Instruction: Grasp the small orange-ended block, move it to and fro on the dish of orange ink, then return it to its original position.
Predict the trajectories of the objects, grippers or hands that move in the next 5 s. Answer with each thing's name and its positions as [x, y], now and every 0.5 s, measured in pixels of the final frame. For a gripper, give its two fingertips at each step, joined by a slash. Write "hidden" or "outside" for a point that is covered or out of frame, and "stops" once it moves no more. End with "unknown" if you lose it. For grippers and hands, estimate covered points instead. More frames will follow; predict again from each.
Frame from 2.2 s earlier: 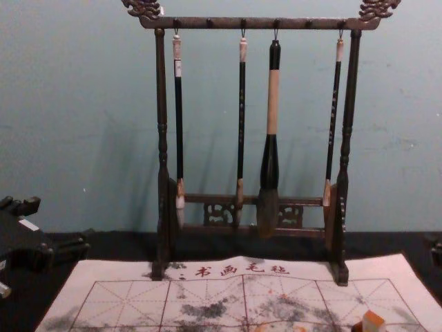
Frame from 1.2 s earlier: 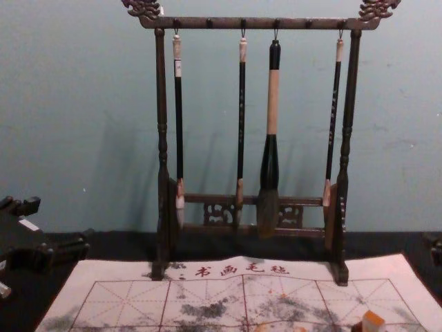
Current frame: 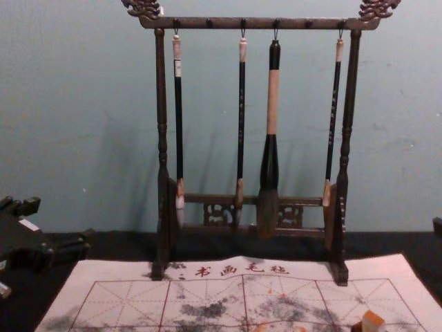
robot's right gripper: [440, 224]/outside [419, 257]/outside [389, 312]/[427, 260] outside/[402, 288] outside/[392, 292] outside/[386, 298] outside/[386, 296] outside/[380, 301] [363, 327]/[374, 312] [369, 323]/[373, 317] [371, 318]/[375, 312]

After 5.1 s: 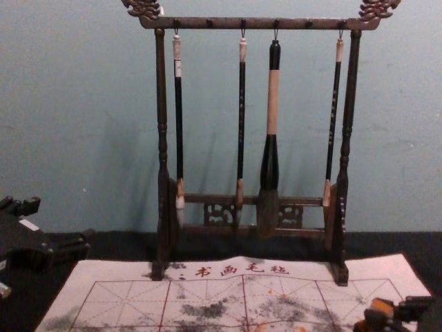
orange-ended ink block: [378, 324] [383, 290] [364, 277] [323, 309] [293, 327] hidden hidden hidden [303, 328] [314, 329] hidden
robot's right gripper: [372, 314]/[377, 308] [381, 277]/[385, 271] [361, 253]/[366, 248] [314, 291]/[318, 285] outside/[285, 328] outside outside outside/[270, 331] [289, 329]/[293, 322] [307, 330]/[311, 323] outside

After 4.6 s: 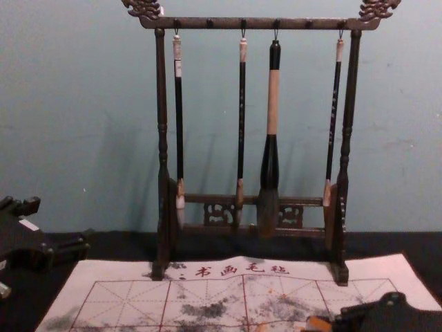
orange-ended ink block: [318, 329] hidden hidden hidden [306, 329] [319, 329] hidden hidden [302, 330] [308, 330] [313, 331]
robot's right gripper: outside/[311, 328] outside outside outside [298, 331]/[302, 324] outside outside outside outside outside/[309, 325] outside

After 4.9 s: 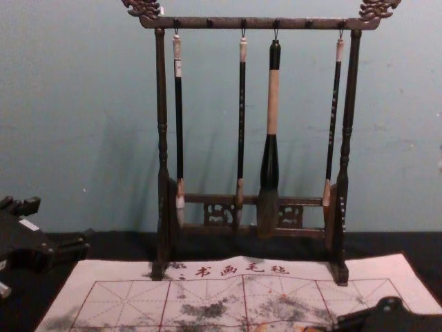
orange-ended ink block: [313, 331] hidden hidden [316, 330] hidden [316, 330] [336, 316] [367, 295] [394, 290] [390, 300] [384, 314]
robot's right gripper: outside outside outside outside/[305, 330] outside outside [317, 319]/[320, 311] [365, 276]/[368, 270] [388, 274]/[392, 268] [387, 282]/[391, 276] [379, 298]/[383, 292]

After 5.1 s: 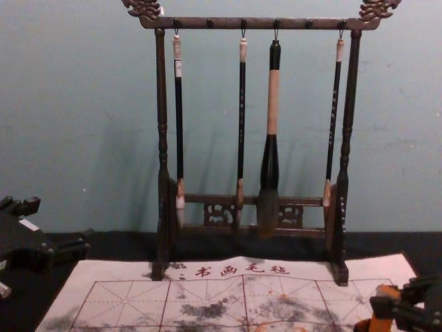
orange-ended ink block: [383, 317] [376, 322] [375, 324] [374, 325] [376, 326] [381, 327] [385, 329] stops
robot's right gripper: [378, 301]/[381, 296] [371, 311]/[374, 305] [368, 315]/[372, 310] [369, 316]/[372, 310] [366, 317]/[372, 307] [356, 328]/[376, 297] outside/[383, 290] [353, 291]/[389, 250] [411, 239]/outside [436, 307]/outside [436, 304]/outside

